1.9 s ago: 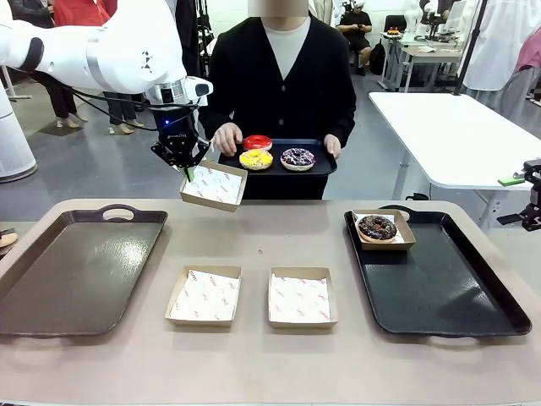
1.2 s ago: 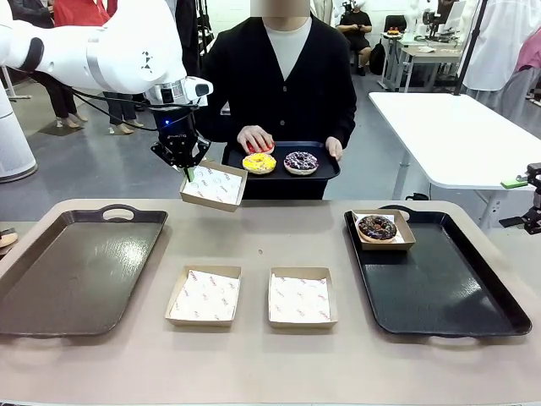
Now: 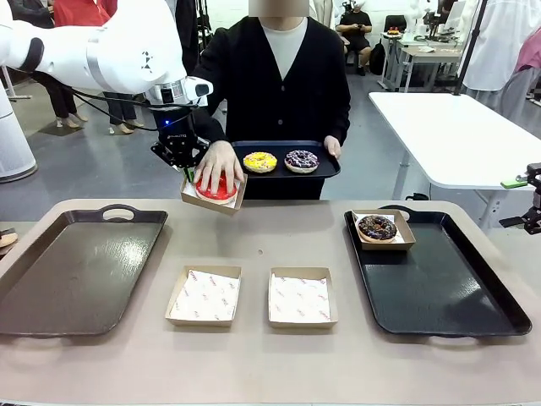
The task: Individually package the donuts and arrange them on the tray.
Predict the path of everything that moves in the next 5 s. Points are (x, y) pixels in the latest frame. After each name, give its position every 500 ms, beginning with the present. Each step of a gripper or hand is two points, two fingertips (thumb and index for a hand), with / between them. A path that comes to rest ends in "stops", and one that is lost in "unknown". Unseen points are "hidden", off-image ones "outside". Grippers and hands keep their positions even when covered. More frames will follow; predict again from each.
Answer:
red glazed donut: (216, 189) (217, 189) (217, 189) (217, 189) (196, 189) (167, 193) (119, 211) (103, 225) (103, 225) (103, 225) (108, 222)
yellow sprinkled donut: (260, 162) (254, 164) (243, 166) (243, 167) (248, 163) stops
white-drizzled chocolate donut: (302, 162) (296, 164) (287, 166) (287, 167) (291, 163) stops
paper-lined cardboard box: (214, 189) (214, 188) (214, 188) (214, 188) (189, 187) (158, 190) (110, 208) (94, 223) (94, 223) (94, 223) (99, 220)
small black serving tray: (281, 160) (276, 162) (265, 164) (265, 165) (270, 162) stops
hand on the left: (243, 180)/(230, 191) (209, 144)/(201, 156) (212, 147)/(206, 159) stops
hand on the right: (331, 153)/(336, 159) (326, 156)/(332, 162) (318, 157)/(324, 164) (317, 159)/(323, 165) (322, 156)/(328, 162) stops
robot's left gripper: (190, 179)/(189, 179) (190, 179)/(189, 179) (190, 179)/(189, 179) (190, 179)/(189, 179) (188, 180)/(188, 180) (133, 177)/(132, 177) (82, 200)/(81, 200) (64, 216)/(64, 216) (65, 217)/(64, 217) (65, 216)/(65, 217) (71, 212)/(70, 212)
robot's right gripper: (501, 223)/(501, 187) (501, 223)/(501, 187) (501, 223)/(501, 187) (501, 223)/(501, 187) (500, 224)/(498, 189) (486, 215)/(467, 182) (439, 223)/(404, 201) (392, 238)/(353, 223) (389, 239)/(350, 225) (389, 239)/(350, 225) (373, 254)/(331, 246)

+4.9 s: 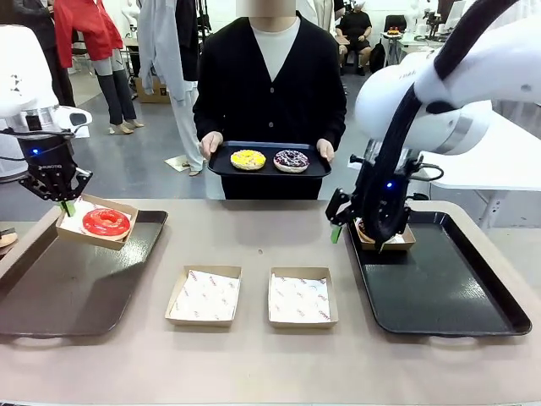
red glazed donut: (107, 224) (115, 216) (123, 219) (126, 229) (127, 231) (130, 231) stops
paper-lined cardboard box: (97, 222) (106, 213) (114, 216) (120, 225) (121, 228) (123, 229) (127, 229) (129, 229) (129, 228) (128, 232) (128, 233)
robot's left gripper: (69, 214)/(69, 214) (79, 203)/(78, 203) (89, 206)/(89, 206) (96, 216)/(96, 216) (97, 218)/(97, 218) (98, 219)/(97, 219) (104, 221)/(103, 220) (106, 222)/(105, 222) (106, 220)/(105, 220) (120, 218)/(91, 217) (119, 219)/(93, 218)
robot's right gripper: (376, 250)/(335, 241) (363, 270)/(321, 262) (354, 287)/(312, 280) (352, 292)/(310, 284) (351, 291)/(309, 283) (351, 287)/(310, 279) (351, 282)/(311, 277) (352, 291)/(311, 287) (349, 294)/(313, 290) (343, 297)/(318, 295) (332, 298)/(329, 298)

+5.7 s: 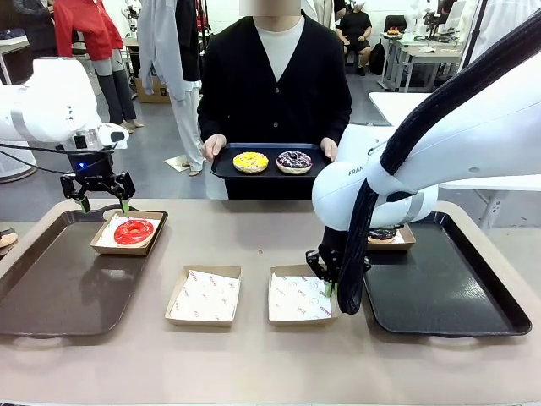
white-drizzled chocolate donut: (294, 162) (292, 162) (291, 161) (290, 160) (289, 161) (288, 161) (287, 161) (280, 156) (289, 180) (297, 199) (296, 200)
paper-lined cardboard box: (303, 295) (317, 242) (319, 210) (312, 202) (306, 201) (303, 201) stops
small black serving tray: (273, 161) (271, 160) (270, 159) (269, 159) (268, 159) (267, 160) (266, 160) (266, 161) (267, 162) (267, 162) (263, 164)
hand on the left: (216, 153)/(211, 162) (214, 152)/(210, 160) (213, 151)/(209, 159) (212, 151)/(208, 158) (226, 151)/(222, 159) (264, 152)/(258, 163) (301, 153)/(294, 166) (297, 150)/(287, 161) (310, 173)/(304, 184) (295, 168)/(288, 178) (230, 159)/(225, 167)
robot's left gripper: (123, 211)/(87, 211) (104, 190)/(74, 203) (71, 198)/(54, 219) (45, 192)/(36, 221) (26, 195)/(17, 228) stops
robot's right gripper: (330, 293)/(330, 293) (345, 243)/(344, 242) (350, 205)/(350, 205) (337, 195)/(337, 195) (332, 194)/(331, 194) stops

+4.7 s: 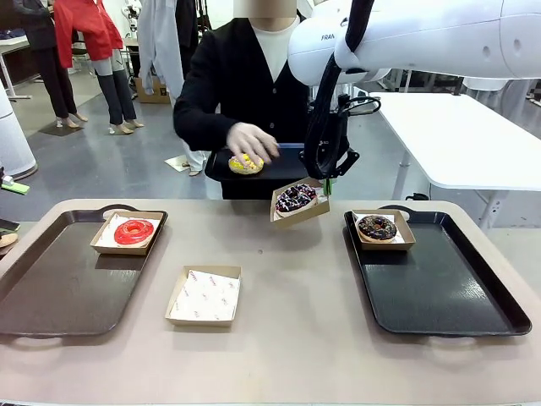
yellow sprinkled donut: (246, 164) (238, 167) (232, 168) (227, 169) (233, 165) (241, 162) (246, 161) stops
white-drizzled chocolate donut: (296, 200) (296, 200) (297, 198) (298, 197) (342, 211) (385, 235) (413, 262) (423, 271) stops
paper-lined cardboard box: (300, 202) (300, 202) (301, 201) (303, 200) (350, 212) (395, 235) (423, 262) (433, 271) stops
small black serving tray: (267, 162) (260, 166) (254, 167) (249, 168) (256, 165) (264, 162) (269, 161) stops
hand on the left: (278, 154)/(269, 162) (199, 162)/(195, 171) (195, 161)/(191, 170) (192, 161)/(187, 168) (199, 156)/(194, 164) (207, 153)/(201, 160) (211, 153)/(206, 160) stops
hand on the right: (322, 156)/(327, 162) (315, 158)/(320, 165) (311, 159)/(317, 166) (306, 160)/(313, 167) (313, 158)/(320, 166) (321, 156)/(326, 164) (325, 156)/(330, 163) stops
robot's left gripper: (27, 194)/(18, 228) (27, 194)/(18, 228) (27, 194)/(18, 228) (28, 193)/(17, 226) (57, 175)/(32, 201) (119, 177)/(84, 193) (159, 212)/(120, 217) (178, 236)/(139, 235) (190, 257)/(151, 256) (192, 262)/(152, 262) (192, 262)/(152, 261)
robot's right gripper: (328, 193)/(327, 193) (328, 193)/(327, 193) (328, 193)/(327, 193) (332, 189)/(332, 189) (383, 187)/(382, 187) (423, 229)/(423, 229) (454, 259)/(453, 258) (460, 267)/(460, 267) stops

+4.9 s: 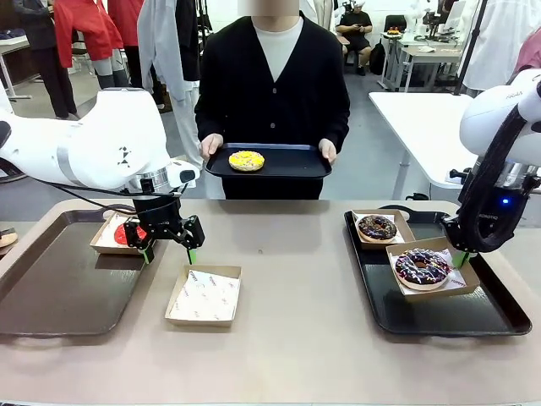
white-drizzled chocolate donut: (422, 269) (420, 271) (413, 277) (407, 275) stops
paper-lined cardboard box: (432, 269) (430, 271) (421, 277) (415, 276) stops
paper-lined cardboard box: (205, 296) (205, 296) (205, 296) (205, 296) (205, 296) (206, 296) (206, 295) (207, 295) (207, 291) (209, 276) (209, 254)
robot's left gripper: (192, 262)/(152, 261) (195, 261)/(155, 260) (203, 272)/(159, 269) (204, 279)/(160, 279) (199, 279)/(156, 281) (199, 282)/(157, 284) (180, 292)/(178, 292) (183, 293)/(177, 293) (182, 292)/(181, 292) (182, 291)/(181, 291) (180, 244)/(180, 244)
robot's right gripper: (459, 265)/(458, 265) (457, 267)/(456, 267) (448, 273)/(447, 273) (440, 273)/(439, 273) (439, 273)/(438, 273) (449, 271)/(423, 267) (454, 269)/(420, 264) (459, 268)/(419, 261) (459, 268)/(419, 261) (461, 267)/(421, 260) (496, 239)/(462, 216)

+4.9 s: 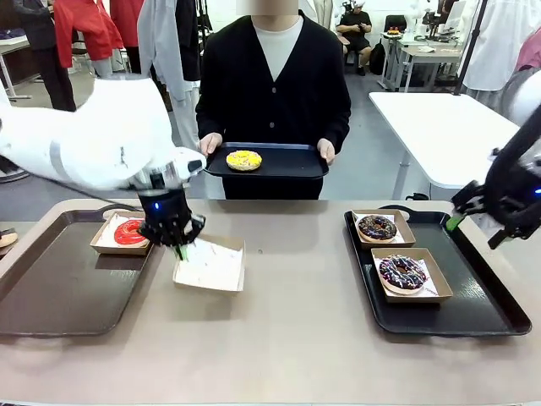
yellow sprinkled donut: (243, 160) (243, 160) (243, 161) (244, 162) (244, 164) (244, 165) (239, 162) (227, 182) (217, 202) stops
paper-lined cardboard box: (211, 263) (207, 223) (212, 205) stops
hand on the left: (210, 151)/(205, 158) (210, 151)/(205, 158) (210, 151)/(205, 158) (226, 155)/(219, 162) (242, 159)/(234, 166) (259, 163)/(248, 170) (257, 159)/(244, 165) (249, 180)/(238, 188) (234, 191)/(226, 203) (205, 149)/(198, 165) (202, 151)/(194, 167)
hand on the right: (324, 156)/(329, 163) (323, 156)/(329, 163) (323, 156)/(329, 163) (322, 156)/(328, 164) (322, 157)/(328, 164) (321, 157)/(327, 164) (320, 157)/(325, 164) (320, 156)/(326, 164) (321, 157)/(327, 164) (319, 160)/(325, 166) (312, 162)/(318, 169)
robot's left gripper: (182, 256)/(182, 256) (178, 214)/(178, 214) (186, 198)/(185, 198) (189, 194)/(188, 194) stops
robot's right gripper: (490, 244)/(452, 226) (511, 231)/(494, 199) outside/(536, 213) (539, 246)/(539, 216) stops

